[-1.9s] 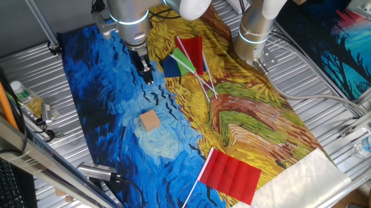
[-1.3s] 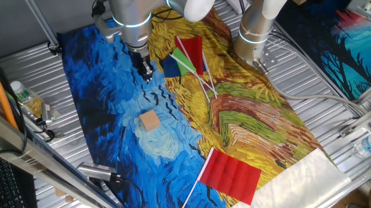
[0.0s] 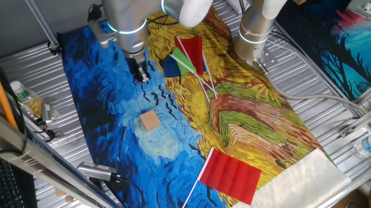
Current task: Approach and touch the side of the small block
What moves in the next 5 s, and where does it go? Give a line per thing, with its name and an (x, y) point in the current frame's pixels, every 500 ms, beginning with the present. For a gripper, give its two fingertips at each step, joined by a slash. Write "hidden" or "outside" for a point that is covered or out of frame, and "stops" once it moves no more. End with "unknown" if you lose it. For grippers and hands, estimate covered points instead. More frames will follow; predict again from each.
gripper: (141, 84)/(141, 84) (134, 91)/(134, 91) (135, 96)/(135, 96) (135, 102)/(135, 102) (136, 107)/(136, 107) (138, 110)/(138, 110) (139, 112)/(139, 112) (140, 114)/(140, 114) (139, 114)/(139, 114) (141, 113)/(141, 113) (143, 112)/(143, 112)

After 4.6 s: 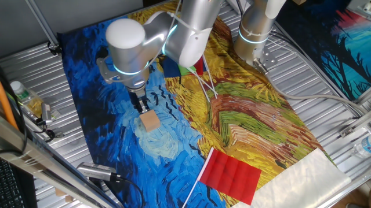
gripper: (141, 113)/(141, 113) (143, 112)/(143, 112) (144, 113)/(144, 113) (144, 114)/(144, 114) (144, 113)/(144, 113) (142, 109)/(142, 109) (139, 110)/(139, 110) (132, 111)/(132, 111) (134, 117)/(134, 117) (135, 120)/(135, 120) (137, 122)/(137, 122)

